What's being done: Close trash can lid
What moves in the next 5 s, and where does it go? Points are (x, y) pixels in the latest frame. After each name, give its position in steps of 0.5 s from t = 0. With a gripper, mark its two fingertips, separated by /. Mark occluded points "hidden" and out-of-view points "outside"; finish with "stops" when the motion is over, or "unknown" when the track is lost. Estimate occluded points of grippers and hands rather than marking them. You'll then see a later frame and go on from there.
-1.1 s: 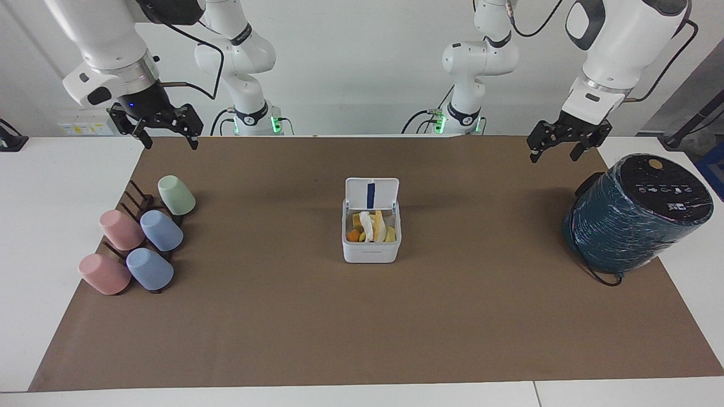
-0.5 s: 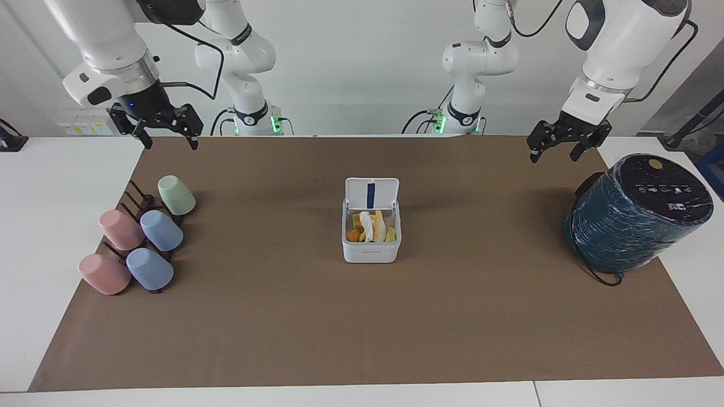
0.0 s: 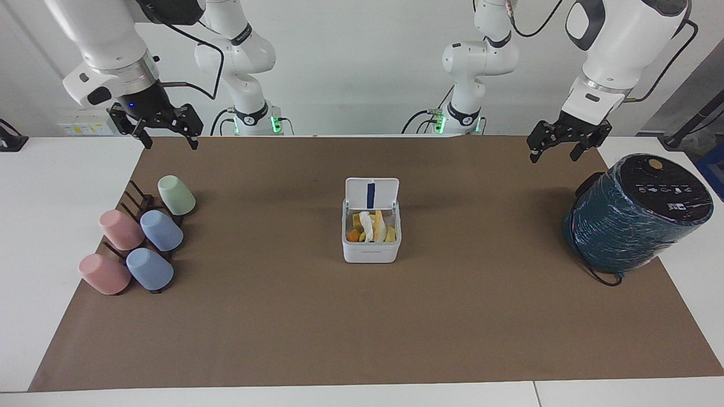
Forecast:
robot's left gripper: (535, 160)/(572, 158) (533, 160)/(570, 158) (522, 165)/(559, 164) (525, 161)/(562, 160) (511, 159)/(547, 158) (450, 158)/(479, 154) (419, 155)/(423, 154) (397, 154)/(398, 154) (385, 164)/(386, 164) (371, 176)/(371, 176) (380, 183)/(380, 183)

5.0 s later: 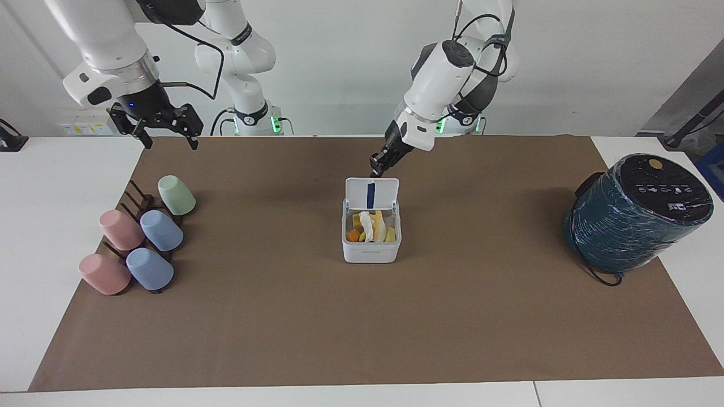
white trash can lid: (371, 193) (371, 199) (371, 203) (371, 208) (371, 218) stops
robot's left gripper: (380, 183)/(380, 183) (378, 196)/(378, 196) (376, 203)/(376, 203) (370, 225)/(371, 225) (370, 237)/(370, 237) (370, 238)/(370, 238) (366, 239)/(368, 238) (384, 221)/(389, 216) (458, 178)/(469, 175) (502, 145)/(522, 145) (529, 141)/(551, 141)

